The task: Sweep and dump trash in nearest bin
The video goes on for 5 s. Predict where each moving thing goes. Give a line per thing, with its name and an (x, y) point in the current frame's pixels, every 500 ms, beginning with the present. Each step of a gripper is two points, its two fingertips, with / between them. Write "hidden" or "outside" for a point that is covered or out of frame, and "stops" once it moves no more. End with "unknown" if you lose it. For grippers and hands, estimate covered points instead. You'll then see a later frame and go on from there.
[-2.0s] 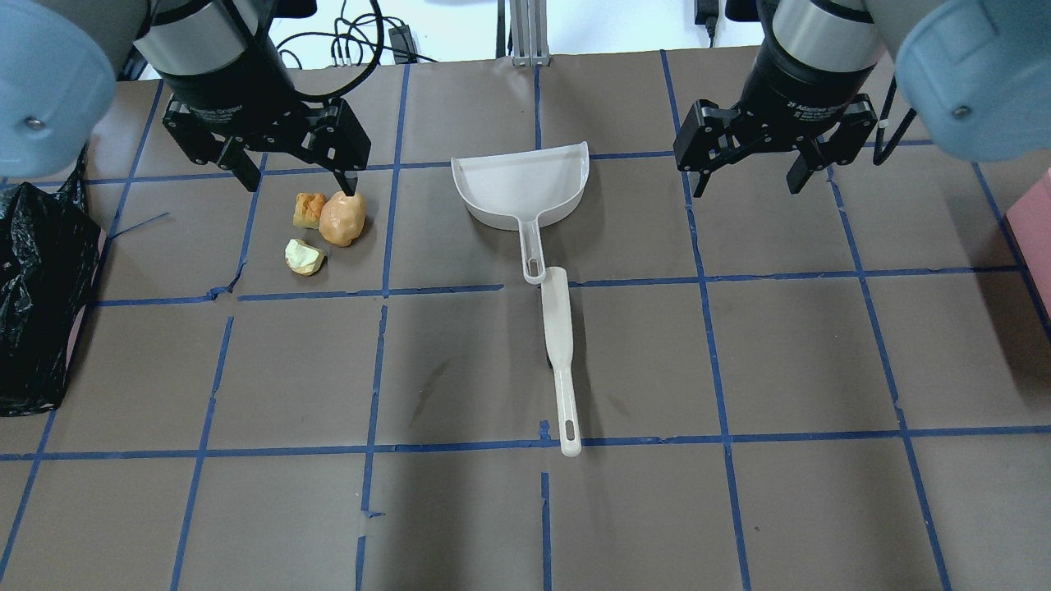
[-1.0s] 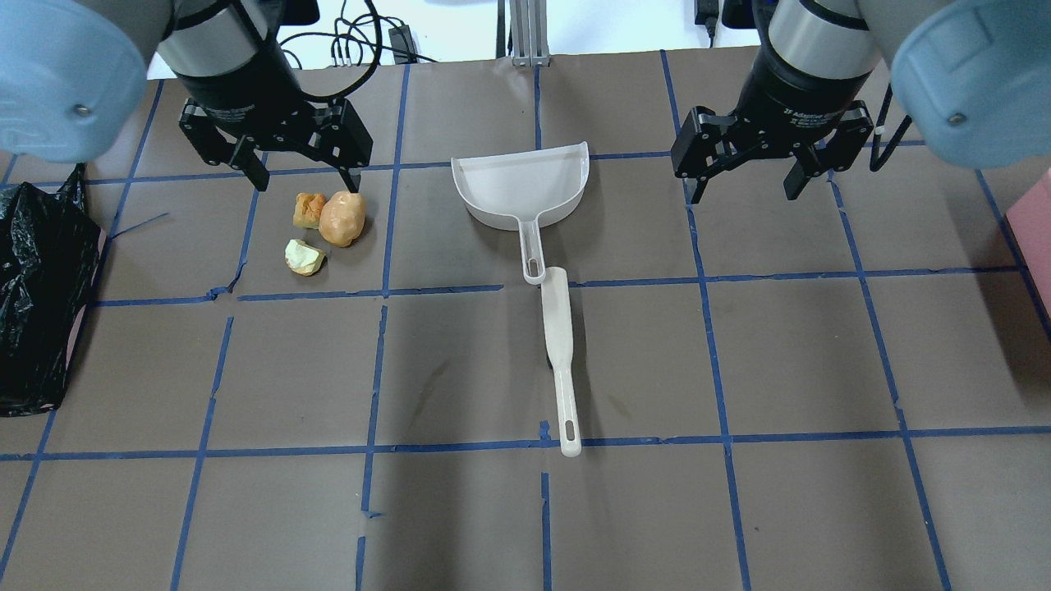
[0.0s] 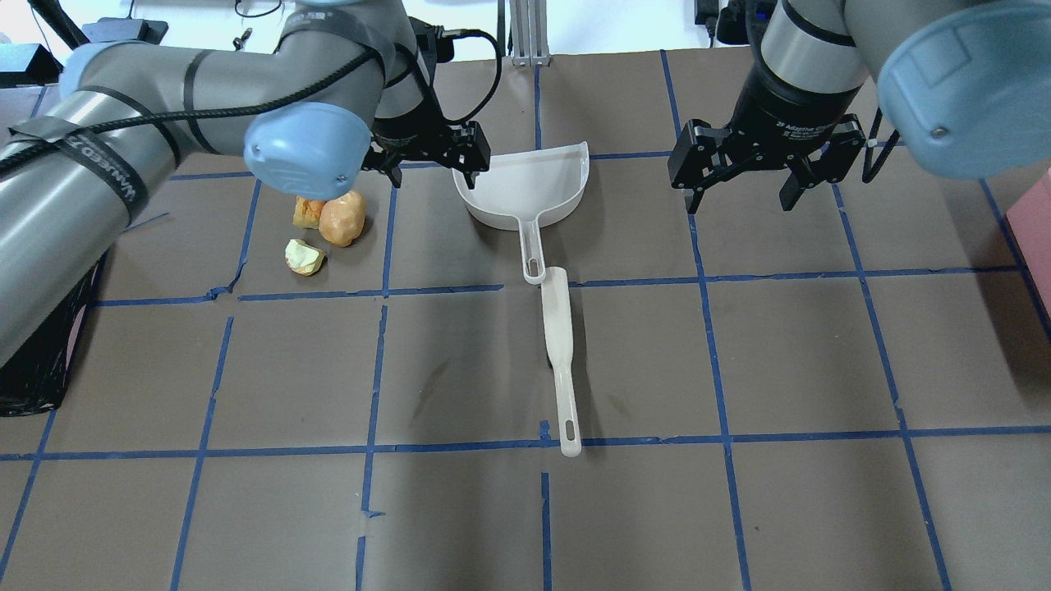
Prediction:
white dustpan: (522, 192) (522, 192) (522, 192) (522, 192) (534, 192) (541, 190) (528, 155) (484, 121) (435, 114) (368, 136) (290, 174)
robot's left gripper: (414, 188)/(481, 187) (477, 212)/(539, 210) (505, 243)/(565, 239) (509, 261)/(567, 259) (519, 263)/(562, 261) (531, 261)/(552, 260) (518, 225)/(539, 225) (458, 180)/(480, 180) (372, 175)/(394, 178) (286, 190)/(306, 197) (187, 219)/(202, 230)
robot's right gripper: (693, 206)/(780, 204) (691, 201)/(778, 198) (690, 199)/(776, 197) (679, 219)/(764, 217) (656, 237)/(739, 234) (631, 256)/(710, 256) (606, 284)/(683, 283) (573, 306)/(647, 302) (526, 339)/(593, 335) (527, 386)/(591, 380) (540, 399)/(603, 395)

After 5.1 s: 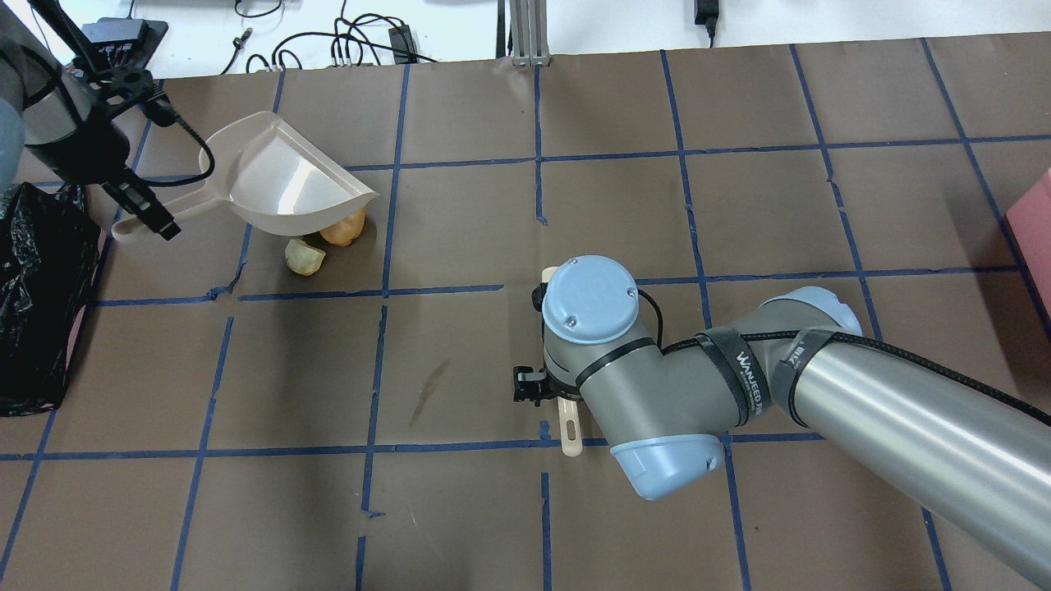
white dustpan: (278, 181) (217, 209) (187, 223) (189, 227) (203, 236) (215, 236) (228, 235) (241, 235) stops
white hand brush: (560, 351) (561, 351) (565, 349) (561, 332) (544, 300) (490, 282) (436, 264) (381, 246) (351, 246) (321, 233) (294, 221)
robot's left gripper: (171, 225)/(184, 238) (97, 251)/(105, 266) (65, 257)/(69, 273) (74, 247)/(76, 265) (93, 249)/(93, 266) (114, 243)/(112, 260) (123, 243)/(121, 260) (135, 238)/(133, 256) (143, 233)/(141, 250) stops
robot's right gripper: (541, 398)/(603, 394) (549, 398)/(595, 395) (563, 395)/(581, 394) (558, 375)/(577, 374) (539, 341)/(558, 342) (510, 311)/(527, 318) (415, 272)/(429, 280) (345, 268)/(357, 278) (314, 277)/(327, 286) (310, 283)/(325, 288) (287, 268)/(304, 268)

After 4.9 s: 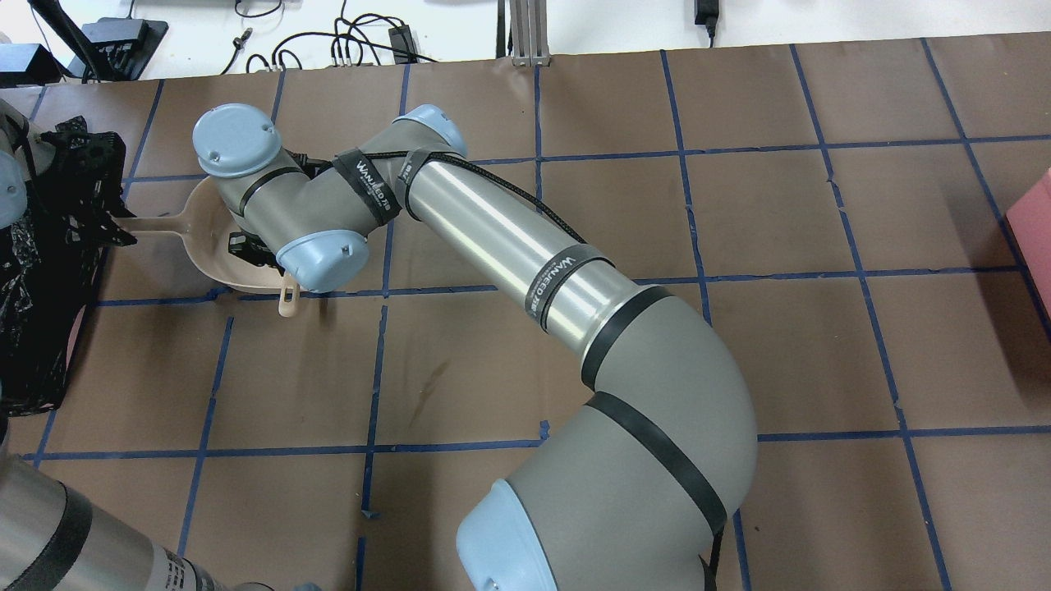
white dustpan: (246, 231) (254, 230) (265, 228) (269, 226) (266, 221) (222, 207) (133, 199) (33, 202) hidden hidden hidden
white hand brush: (296, 222) (284, 216) (271, 213) (283, 204) (346, 178) (447, 207) (505, 293) (522, 364) (529, 378) (535, 387) (543, 382)
round brown bread roll: hidden hidden hidden hidden (236, 235) (192, 230) (103, 230) (2, 246) hidden hidden hidden
small orange bread chunk: hidden (227, 209) (220, 210) hidden (254, 200) (209, 193) (114, 187) (5, 195) hidden hidden hidden
pale yellow bread chunk: hidden (261, 258) (263, 258) hidden (278, 249) (237, 239) (150, 232) (48, 238) hidden hidden hidden
robot's left gripper: (141, 231)/(139, 248) (143, 229)/(141, 246) (160, 233)/(159, 251) (170, 236)/(169, 253) (167, 240)/(167, 257) (124, 244)/(125, 261) (20, 245)/(25, 263) outside outside outside outside
robot's right gripper: (289, 270)/(306, 270) (271, 260)/(289, 258) (264, 262)/(282, 261) (271, 261)/(290, 260) (353, 244)/(371, 241) (459, 267)/(478, 262) (523, 349)/(542, 346) (522, 406)/(541, 404) (528, 416)/(546, 414) (535, 424)/(553, 422) (523, 425)/(566, 421)

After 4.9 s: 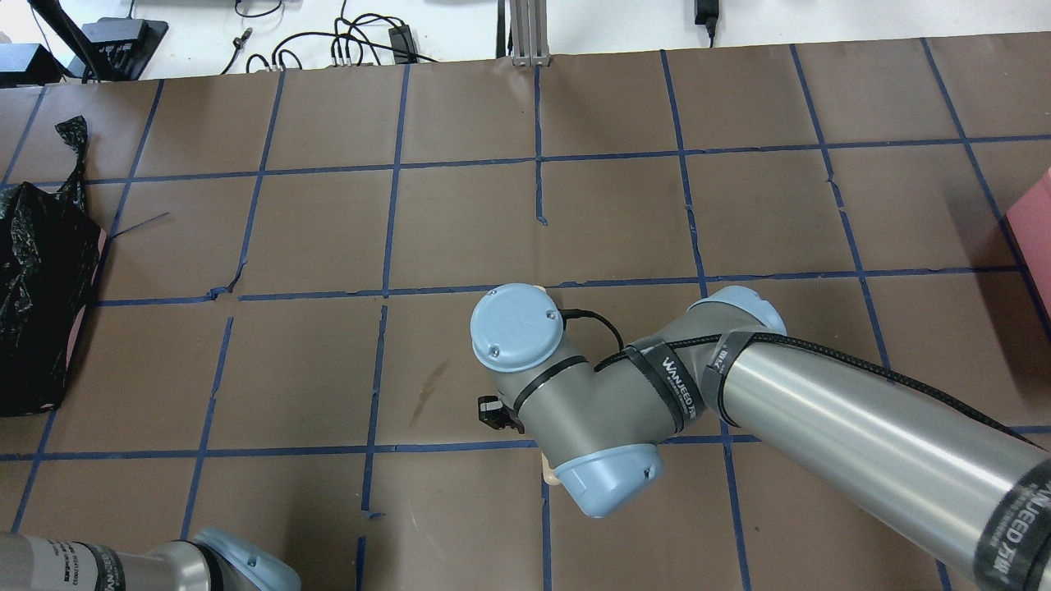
white dustpan: hidden hidden hidden hidden hidden (69, 112) (221, 121) (339, 114) (440, 121) (510, 150) (543, 172)
robot's left gripper: outside outside outside outside outside outside (112, 178)/(128, 189) (262, 171)/(281, 178) (392, 179)/(412, 183) (477, 210)/(498, 212) (518, 232)/(539, 234)
robot's right gripper: (526, 425)/(563, 422) (511, 413)/(575, 408) (515, 361)/(580, 353) (546, 288)/(615, 278) (619, 191)/(696, 181) (694, 148)/(776, 135) (718, 148)/(802, 135) (719, 159)/(802, 143) (723, 171)/(807, 155) stops

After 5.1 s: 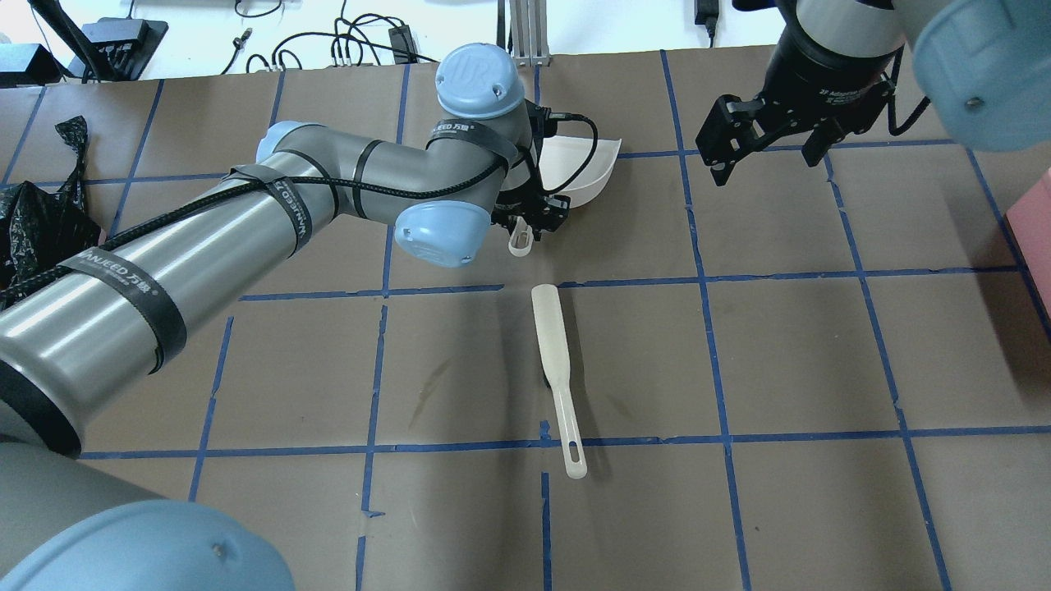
robot's left gripper: (522, 235)/(542, 237) (533, 249)/(553, 251) (532, 253)/(554, 255) (488, 213)/(544, 214) (411, 187)/(477, 184) (303, 180)/(377, 179) (229, 170)/(313, 170) (207, 166)/(296, 168) stops

